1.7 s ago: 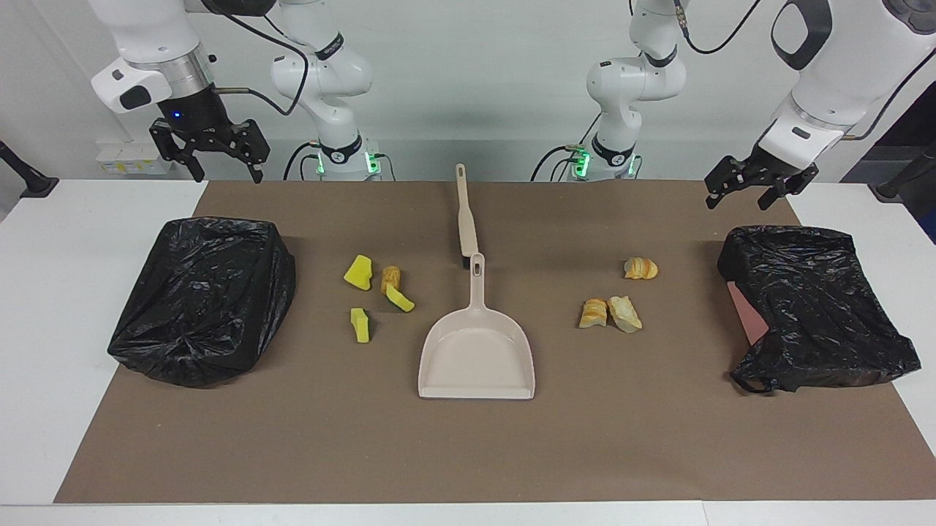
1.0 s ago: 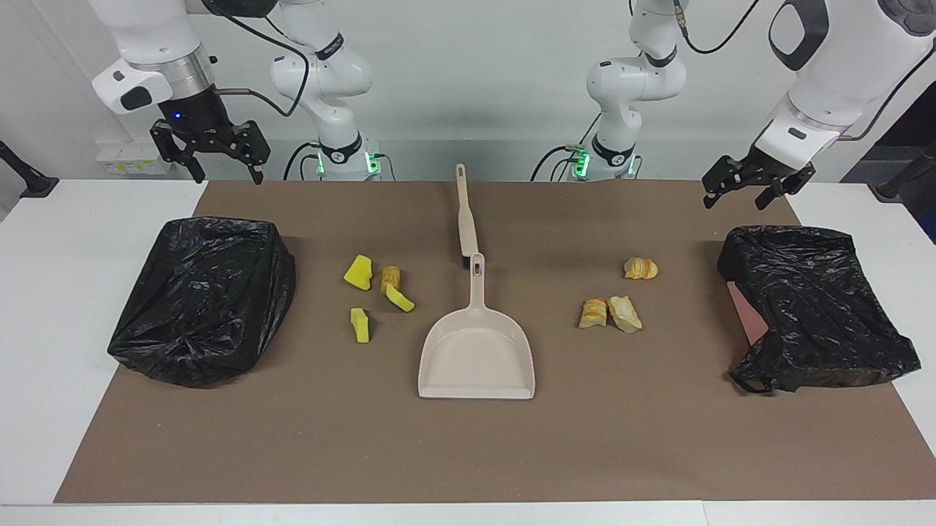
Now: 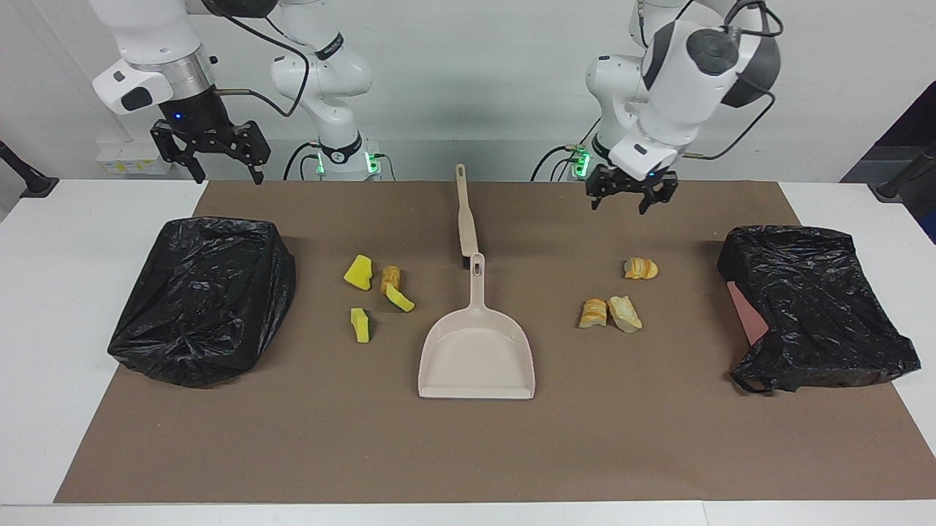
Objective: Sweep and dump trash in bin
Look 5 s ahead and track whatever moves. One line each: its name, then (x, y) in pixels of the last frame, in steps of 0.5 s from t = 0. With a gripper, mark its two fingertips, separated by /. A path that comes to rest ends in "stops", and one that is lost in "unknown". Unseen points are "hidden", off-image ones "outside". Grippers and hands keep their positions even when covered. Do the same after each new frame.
beige hand brush: (467, 219) (467, 219) (467, 219) (467, 219) (474, 224) (525, 229) (598, 234) (658, 228) (639, 243) (608, 257) (627, 265)
small striped croissant piece: (641, 269) (641, 269) (641, 269) (641, 269) (641, 269) (641, 269) (641, 269) (641, 269) (628, 271) (592, 277) (588, 278)
robot's left gripper: (598, 207)/(642, 211) (530, 205)/(570, 208) (469, 200)/(505, 203) (447, 195)/(479, 198) (459, 202)/(468, 203) (501, 203)/(510, 201) (575, 215)/(583, 211) (630, 214)/(636, 208) (610, 234)/(617, 229) (583, 241)/(591, 238) (606, 244)/(615, 241)
robot's right gripper: (204, 180)/(258, 181) (204, 180)/(258, 181) (204, 180)/(258, 181) (204, 180)/(258, 181) (203, 179)/(257, 181) (204, 179)/(258, 180) (268, 196)/(321, 195) (409, 267)/(454, 270) (446, 280)/(486, 282) (458, 280)/(485, 281) (450, 288)/(462, 282)

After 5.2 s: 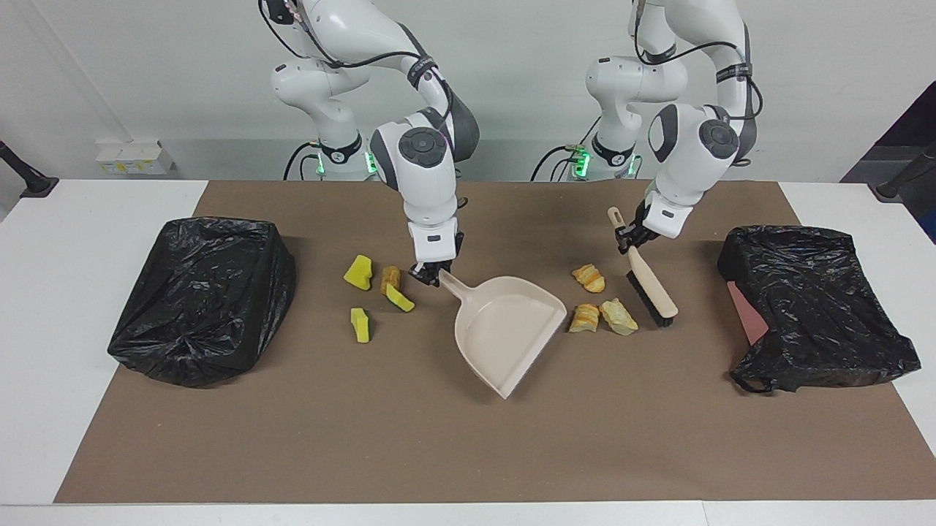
beige hand brush: (645, 272) (625, 283) (573, 274) (535, 260) (564, 249) (598, 238) (553, 235) (537, 237) (561, 235) (525, 228) (506, 222)
beige dustpan: (500, 326) (505, 293) (507, 285) (506, 282) (506, 281) (506, 281) (506, 281) (502, 281) (476, 283) (369, 276) (238, 269)
small striped croissant piece: (588, 278) (588, 278) (569, 268) (565, 264) (565, 264) (565, 264) (533, 264) (515, 268) (495, 273) (394, 266) (268, 262)
golden croissant piece: (584, 317) (584, 317) (545, 308) (497, 298) (497, 297) (497, 297) (497, 297) (495, 299) (462, 300) (341, 291) (200, 282)
pale croissant piece: (619, 317) (611, 316) (560, 300) (504, 279) (499, 278) (499, 278) (499, 278) (496, 280) (469, 279) (359, 271) (231, 265)
robot's left gripper: (621, 251)/(629, 249) (605, 263)/(614, 262) (562, 255)/(571, 255) (513, 239)/(523, 241) (562, 222)/(571, 222) (586, 213)/(594, 212) (541, 215)/(550, 215) (518, 214)/(527, 215) (550, 214)/(559, 214) (510, 206)/(519, 205) (490, 203)/(499, 203)
robot's right gripper: (436, 285)/(445, 276) (439, 280)/(442, 269) (446, 273)/(448, 262) (445, 272)/(446, 261) (444, 271)/(446, 260) (444, 271)/(446, 260) (443, 271)/(445, 260) (442, 271)/(444, 260) (411, 265)/(415, 254) (295, 245)/(304, 234) (149, 228)/(162, 218)

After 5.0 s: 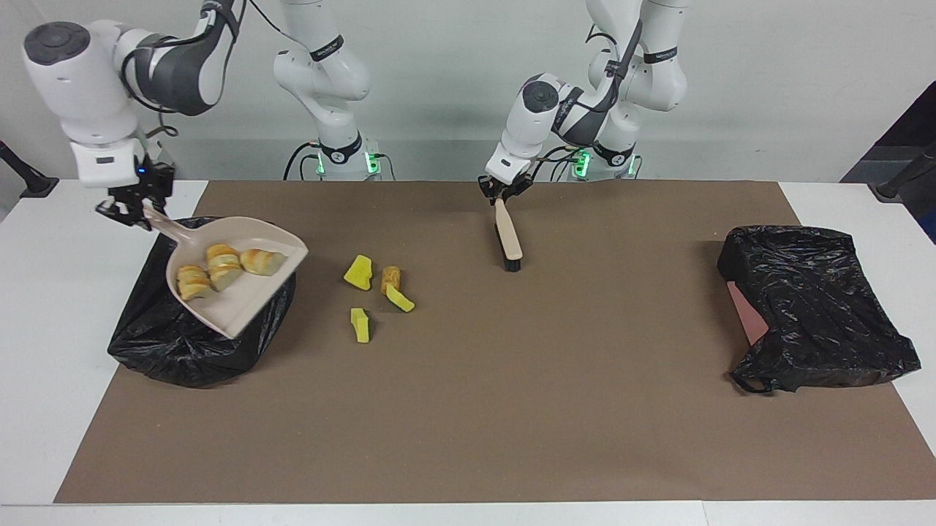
beige dustpan: (231, 269) (177, 247) (143, 238) (140, 231) (192, 236) (310, 281) (425, 327) (512, 364) (516, 371) stops
small striped croissant piece: (262, 262) (217, 240) (237, 249) (244, 255) stops
golden croissant piece: (193, 282) (164, 263) (195, 248) (207, 258) stops
pale croissant piece: (224, 264) (179, 243) (217, 275) (243, 286) stops
robot's left gripper: (490, 203)/(499, 203) (489, 210)/(515, 207) (537, 225)/(573, 223) (618, 220)/(658, 221) (673, 207)/(719, 206) (689, 201)/(737, 201) (706, 196)/(753, 195) (708, 192)/(757, 191) (710, 190)/(759, 189) (711, 192)/(761, 193) (662, 216)/(711, 222)
robot's right gripper: (143, 227)/(156, 216) (82, 218)/(91, 206) (55, 223)/(58, 209) (23, 203)/(26, 189) (104, 180)/(116, 169) (272, 209)/(288, 205) (407, 254)/(423, 254) (498, 292)/(512, 292) (500, 304)/(516, 303) (481, 275)/(522, 273) (476, 215)/(511, 208)

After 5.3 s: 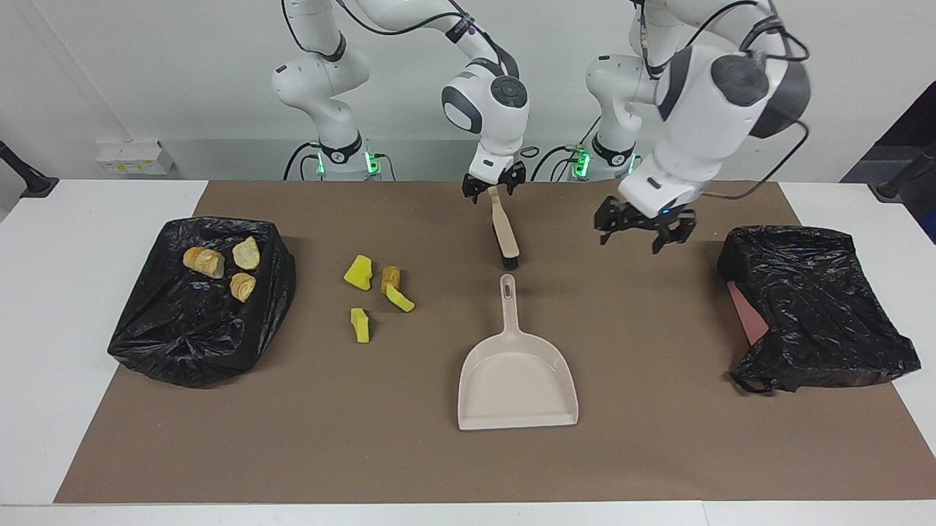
beige hand brush: (502, 221) (502, 221) (502, 221) (493, 221) (464, 234) (438, 246) (431, 256) stops
beige dustpan: (516, 371) (516, 371) (516, 371) (515, 371) (529, 366) (544, 338) (540, 293) (533, 276) (530, 275) stops
robot's left gripper: (604, 242)/(651, 249) (527, 275)/(571, 279) (497, 298)/(539, 301) (502, 308)/(517, 309) (522, 304)/(536, 306) (579, 276)/(592, 284) (591, 252)/(599, 262) (581, 238)/(587, 249) (580, 242)/(586, 252) stops
robot's right gripper: (476, 201)/(508, 193) (476, 194)/(502, 187) (490, 198)/(499, 195) (483, 194)/(492, 191) (456, 202)/(465, 200) (428, 211)/(438, 210) (419, 225)/(428, 224) (416, 225)/(425, 224) (412, 226)/(427, 222) (405, 225)/(439, 215) (404, 227)/(434, 219)

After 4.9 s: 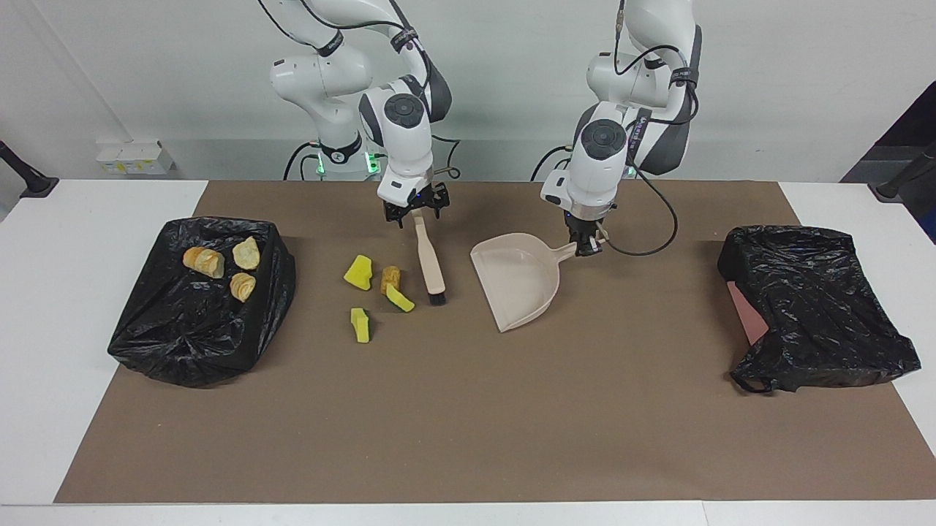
beige hand brush: (429, 256) (429, 256) (411, 260) (345, 275) (348, 286) (399, 271) (400, 252) (364, 243) (372, 239) (413, 234) (420, 224)
beige dustpan: (524, 276) (522, 276) (513, 274) (491, 273) (472, 272) (463, 272) (459, 272) (462, 263) (465, 253) (462, 257) (475, 273)
yellow sponge piece: (358, 272) (358, 272) (358, 272) (358, 272) (362, 271) (374, 263) (380, 259) (380, 259) (399, 259) (434, 260) (456, 272)
yellow sponge piece: (399, 298) (399, 298) (395, 301) (382, 310) (388, 307) (440, 287) (467, 282) (467, 280) (466, 270) (466, 273) (485, 286)
yellow sponge piece: (360, 324) (360, 324) (360, 324) (360, 324) (369, 323) (423, 305) (450, 297) (450, 291) (450, 280) (449, 284) (466, 301)
brown bread nugget: (390, 279) (390, 279) (390, 279) (390, 279) (390, 279) (441, 266) (468, 263) (467, 260) (468, 250) (467, 255) (483, 270)
robot's left gripper: (573, 244)/(579, 254) (572, 244)/(577, 255) (567, 244)/(572, 254) (539, 241)/(544, 250) (517, 235)/(523, 244) (508, 232)/(514, 241) (503, 239)/(509, 248) (514, 235)/(519, 244) (509, 220)/(513, 229) (506, 231)/(510, 240) (524, 249)/(528, 259)
robot's right gripper: (402, 226)/(436, 217) (415, 227)/(424, 224) (404, 230)/(414, 228) (330, 242)/(342, 242) (330, 258)/(341, 258) (392, 240)/(402, 239) (411, 222)/(421, 220) (352, 204)/(364, 204) (357, 209)/(367, 209) (421, 199)/(430, 198) (414, 193)/(424, 191)

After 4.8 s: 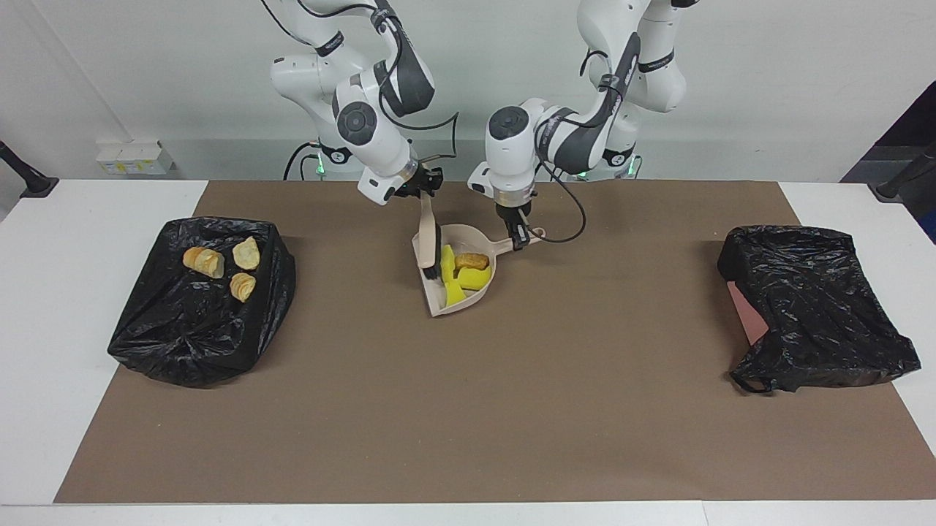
beige hand brush: (427, 229) (410, 215) (433, 205) (465, 209) (483, 215) stops
beige dustpan: (464, 264) (492, 287) (537, 286) (618, 276) (716, 262) (794, 250) (818, 263) (844, 272) (894, 253) (864, 254) (764, 279)
yellow sponge piece: (446, 263) (470, 286) (515, 284) (594, 272) (691, 257) (763, 244) (766, 261) (766, 273) (766, 273) (766, 273) hidden
yellow sponge piece: (472, 278) (505, 301) (551, 302) (634, 295) (733, 282) (807, 269) (811, 284) (806, 297) (812, 307) stops
yellow sponge piece: (453, 291) (485, 317) (531, 320) (614, 313) (713, 298) (788, 284) (794, 302) (799, 320) stops
brown bread nugget: (471, 262) (501, 283) (547, 282) (628, 271) (726, 259) (799, 247) (804, 261) (801, 275) (812, 282) (802, 281) hidden
robot's left gripper: (514, 241)/(518, 251) (544, 260)/(549, 270) (596, 258)/(602, 270) (682, 247)/(690, 260) (783, 239)/(791, 251) (874, 220)/(884, 232) (923, 226)/(934, 238) (929, 228)/outside outside outside (823, 216)/(837, 226)
robot's right gripper: (421, 196)/(430, 194) (406, 185)/(416, 184) (433, 173)/(443, 173) (470, 180)/(480, 180) (476, 188)/(486, 188) (471, 191)/(487, 190) (449, 209)/(486, 209) (397, 235)/(439, 238) (309, 233)/(357, 236) (218, 185)/(270, 190) (211, 173)/(263, 177)

